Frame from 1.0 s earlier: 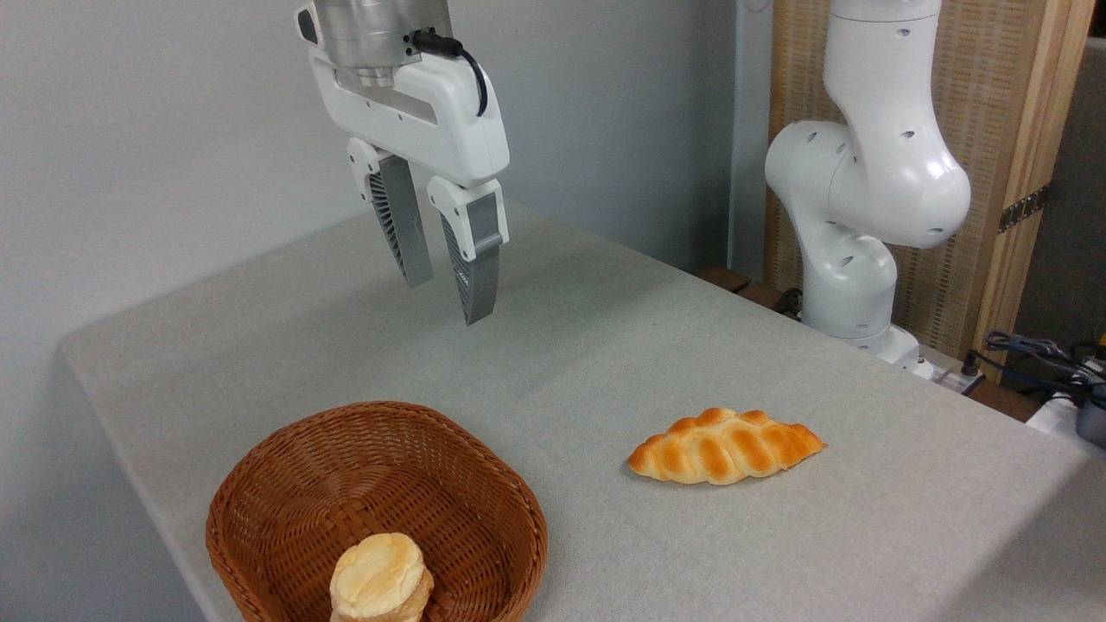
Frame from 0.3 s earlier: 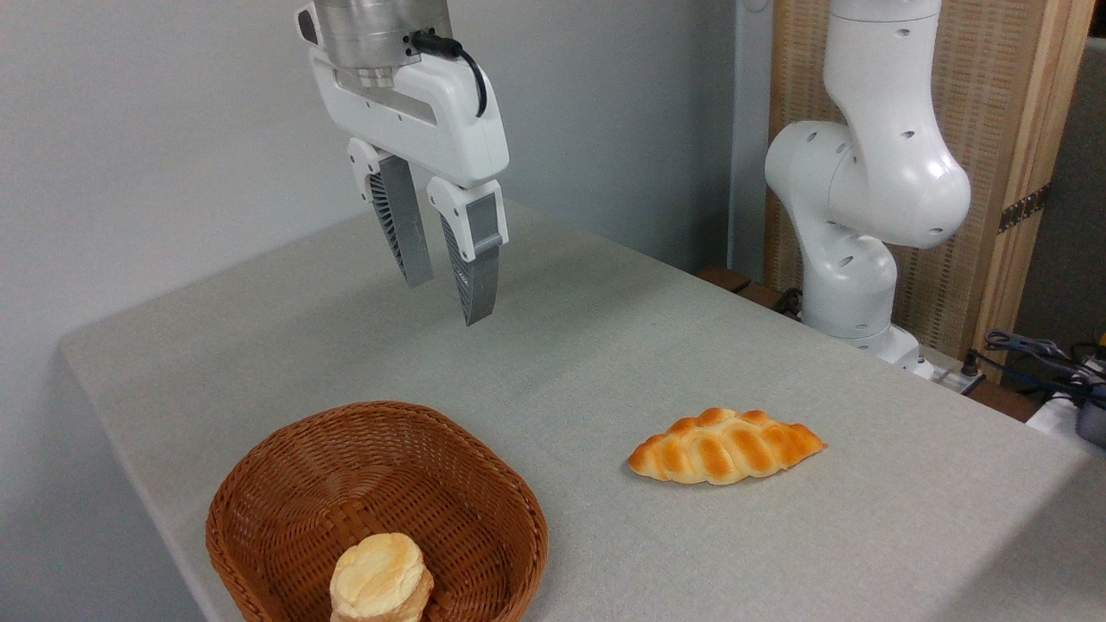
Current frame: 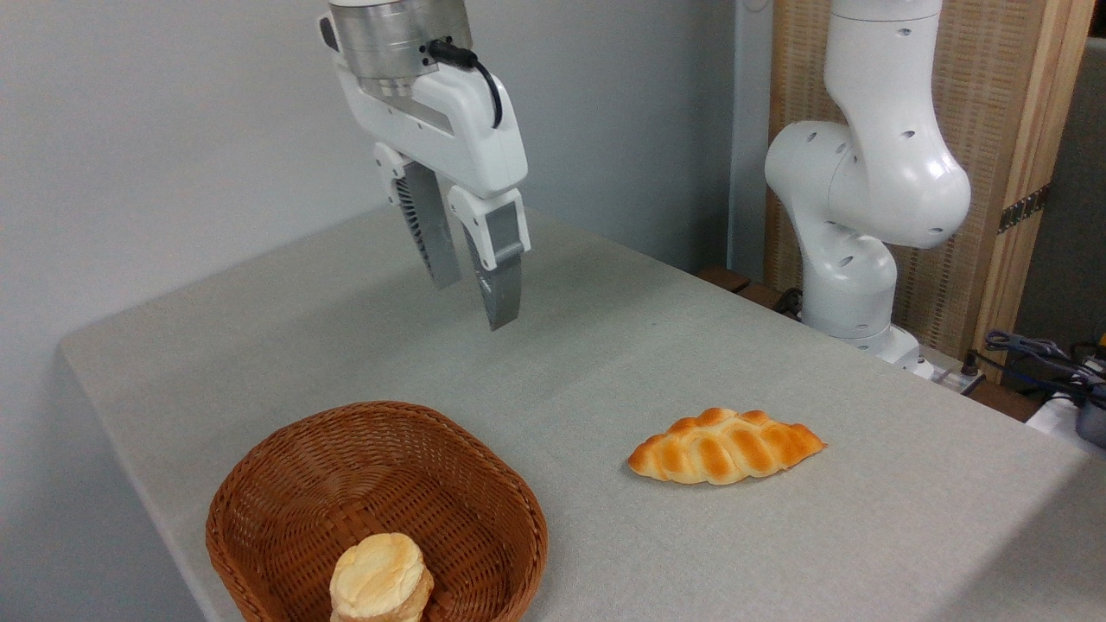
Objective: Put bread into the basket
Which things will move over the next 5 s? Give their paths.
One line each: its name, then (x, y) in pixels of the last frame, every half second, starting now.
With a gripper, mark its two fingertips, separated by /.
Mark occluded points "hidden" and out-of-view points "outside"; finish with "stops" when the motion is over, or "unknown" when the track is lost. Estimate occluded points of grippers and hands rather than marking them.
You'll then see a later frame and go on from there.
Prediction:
long braided bread roll: (726, 447) (726, 447) (726, 447) (726, 447) (727, 445) (728, 442) (728, 445) (692, 429) (590, 411) (465, 427) (341, 443)
white two-finger gripper: (448, 283)/(505, 323) (563, 285)/(600, 339) (638, 351)/(657, 411) (666, 401)/(676, 449) (685, 417)/(695, 468) (705, 434)/(714, 487) (707, 438)/(712, 481) (673, 426)/(678, 452) (572, 405)/(581, 429) (446, 421)/(462, 447) (321, 436)/(344, 465)

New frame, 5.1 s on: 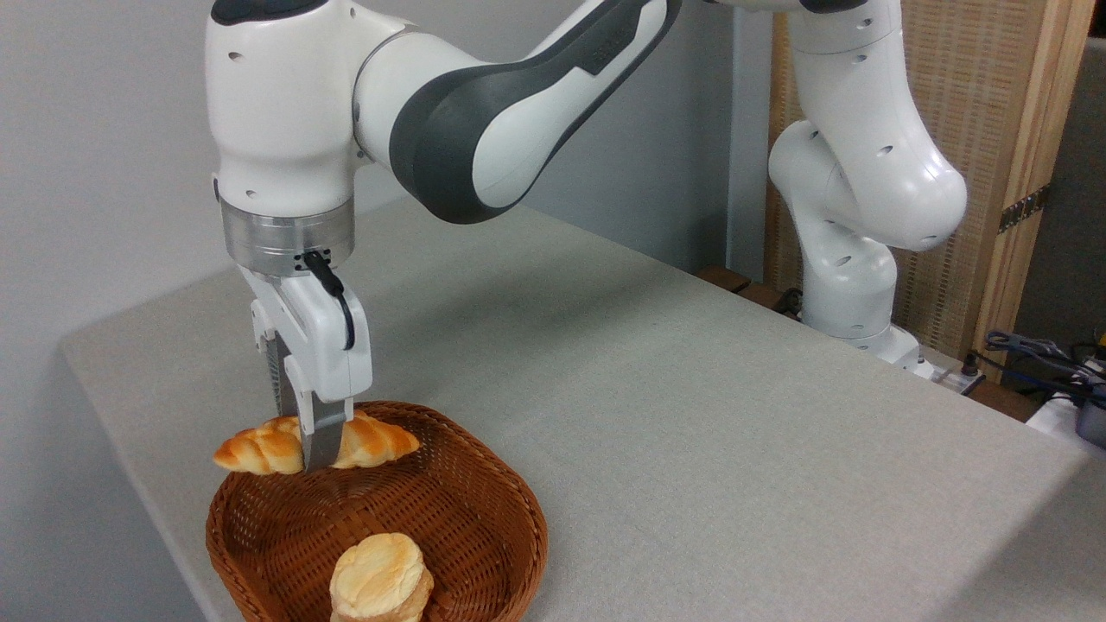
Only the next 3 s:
long braided bread roll: (316, 446) (313, 449) (306, 513) stops
white two-finger gripper: (296, 439)/(320, 468) (289, 427)/(321, 473) (309, 384)/(356, 441) (351, 333)/(411, 380) (378, 320)/(440, 363) (405, 306)/(468, 346) (422, 297)/(486, 335)

